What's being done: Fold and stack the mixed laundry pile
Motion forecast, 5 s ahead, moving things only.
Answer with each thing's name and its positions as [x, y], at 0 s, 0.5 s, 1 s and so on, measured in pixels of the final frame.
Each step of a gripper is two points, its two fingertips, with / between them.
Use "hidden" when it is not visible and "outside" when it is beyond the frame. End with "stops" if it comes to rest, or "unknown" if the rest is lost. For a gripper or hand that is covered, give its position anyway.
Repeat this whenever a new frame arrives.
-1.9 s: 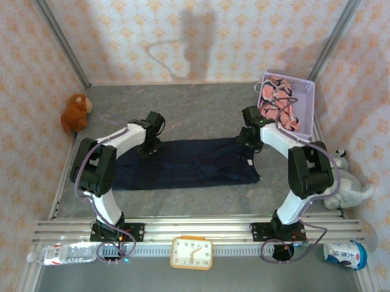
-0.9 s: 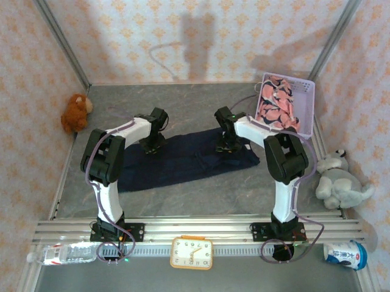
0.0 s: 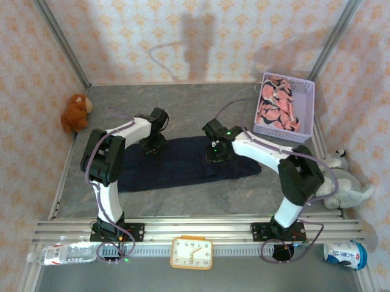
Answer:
navy blue shirt: [182, 162] [182, 158] [182, 152] [183, 151] [188, 148] [189, 147] [190, 146] [193, 146] [193, 146] [193, 146] [194, 141]
robot's left gripper: [155, 151]/[155, 151] [156, 151]/[156, 151] [166, 150]/[171, 145] [162, 164]/[169, 162] [177, 172]/[183, 169] [177, 163]/[190, 157] [167, 177]/[175, 175] [177, 181]/[190, 176] [159, 195]/[171, 190] [161, 200]/[168, 197] [174, 191]/[174, 191]
robot's right gripper: [212, 159]/[219, 158] [214, 151]/[221, 151] [214, 119]/[222, 120] [211, 129]/[220, 132] [202, 116]/[210, 119] [207, 123]/[219, 126] [210, 148]/[218, 151] [218, 146]/[226, 147] [216, 177]/[228, 177] [211, 203]/[221, 202] [210, 193]/[210, 193]

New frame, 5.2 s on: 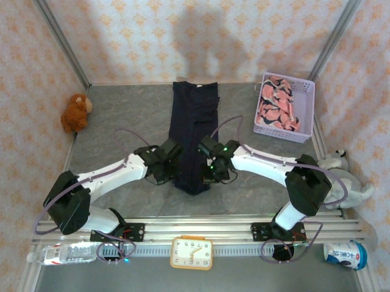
navy blue shirt: [194, 137] [194, 124] [195, 121] [195, 121] [195, 123] [193, 135] [192, 140] [192, 139] [193, 144] [193, 137] [192, 125]
robot's left gripper: [175, 175]/[175, 175] [168, 140]/[168, 140] [168, 126]/[180, 120] [169, 135]/[176, 132] [177, 150]/[182, 148] [173, 170]/[184, 164] [159, 181]/[170, 174] [164, 179]/[167, 177] [166, 180]/[166, 180] [164, 165]/[164, 165] [164, 120]/[164, 120]
robot's right gripper: [208, 181]/[208, 181] [216, 141]/[216, 141] [214, 118]/[224, 124] [217, 131]/[225, 135] [213, 145]/[218, 147] [218, 159]/[228, 162] [213, 172]/[224, 173] [215, 177]/[218, 178] [217, 177]/[217, 177] [218, 164]/[218, 164] [215, 118]/[215, 118]

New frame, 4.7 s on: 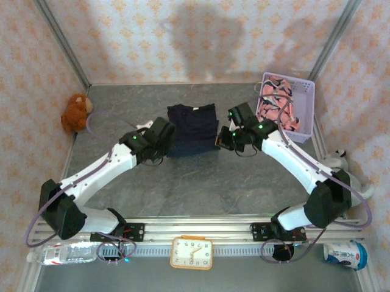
navy blue shirt: [193, 130] [192, 122] [193, 125] [192, 126] [191, 136] [193, 147] [194, 148] [196, 150] [196, 151] [189, 147] [154, 124]
robot's left gripper: [165, 147]/[165, 147] [166, 103]/[172, 99] [165, 118]/[176, 111] [176, 133]/[181, 130] [169, 147]/[176, 143] [165, 143]/[177, 138] [185, 164]/[194, 159] [161, 155]/[175, 151] [179, 155]/[198, 148] [179, 160]/[197, 153] [143, 134]/[158, 127]
robot's right gripper: [218, 144]/[218, 144] [212, 100]/[218, 104] [216, 106]/[225, 110] [209, 118]/[210, 119] [213, 142]/[214, 142] [209, 147]/[211, 148] [209, 138]/[212, 139] [211, 152]/[218, 156] [227, 128]/[246, 136] [232, 132]/[252, 140] [239, 120]/[259, 129]

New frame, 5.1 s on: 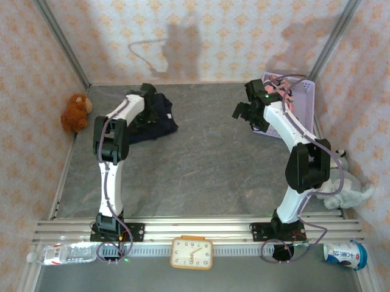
navy blue shirt: [147, 119] [125, 113] stops
pink shark-print shorts: [277, 106] [277, 106] [277, 106] [287, 92] [304, 63] [206, 114] [203, 147] [206, 145] [206, 141] [201, 136] [200, 136]
robot's left gripper: [135, 130]/[150, 123] [112, 124]/[128, 117] [129, 124]/[147, 113] [167, 141]/[184, 130] [168, 137]/[184, 125] [152, 131]/[168, 117] [152, 140]/[169, 127] [175, 126]/[175, 126] [155, 89]/[155, 89] [143, 66]/[144, 65] [161, 122]/[178, 115]
robot's right gripper: [239, 117]/[259, 126] [258, 104]/[276, 116] [277, 113]/[290, 125] [294, 107]/[294, 107] [309, 47]/[309, 47] [215, 111]/[218, 113] [217, 132]/[226, 135] [213, 147]/[213, 147] [205, 125]/[205, 125] [231, 112]/[237, 115] [221, 135]/[233, 137]

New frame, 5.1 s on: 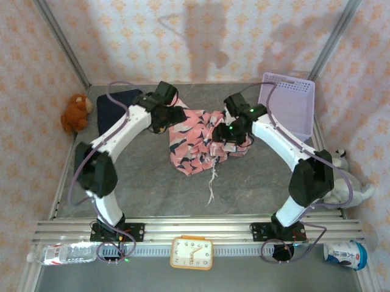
pink shark-print shorts: [200, 136] [200, 136] [199, 131] [197, 126] [195, 121] [194, 121] [193, 123] [197, 130] [198, 134] [197, 134] [193, 147]
robot's left gripper: [163, 127]/[180, 119] [171, 164]/[186, 158] [180, 156]/[180, 156] [163, 53]/[163, 53] [150, 135]/[157, 130] [159, 140]/[170, 133] [167, 159]/[175, 155] [203, 171]/[217, 165] [160, 138]/[172, 130] [153, 145]/[157, 144] [153, 180]/[157, 178]
robot's right gripper: [216, 140]/[228, 141] [209, 152]/[221, 154] [217, 145]/[217, 145] [228, 49]/[228, 49] [235, 139]/[241, 143] [228, 134]/[235, 137] [225, 135]/[232, 139] [226, 122]/[236, 125] [217, 144]/[227, 146] [212, 171]/[215, 171] [225, 169]/[233, 169]

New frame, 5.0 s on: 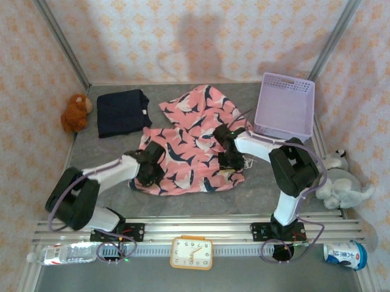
pink shark-print shorts: [193, 147] [197, 153] [197, 153] [197, 153] [197, 146] [201, 128] [204, 123] [205, 122] [205, 123] [205, 141] [204, 156]
robot's left gripper: [153, 180]/[157, 178] [144, 187]/[158, 176] [141, 194]/[156, 187] [139, 206]/[152, 200] [145, 179]/[145, 179] [150, 113]/[150, 113] [168, 97]/[186, 88] [168, 109]/[183, 101] [183, 123]/[191, 120] [181, 146]/[189, 142] [166, 170]/[178, 163]
robot's right gripper: [225, 169]/[233, 169] [231, 171]/[247, 172] [241, 183]/[257, 188] [243, 183]/[246, 184] [242, 184]/[242, 184] [245, 155]/[245, 155] [252, 113]/[260, 128] [230, 121]/[241, 128] [227, 139]/[238, 143] [234, 150]/[246, 152] [237, 164]/[250, 166]

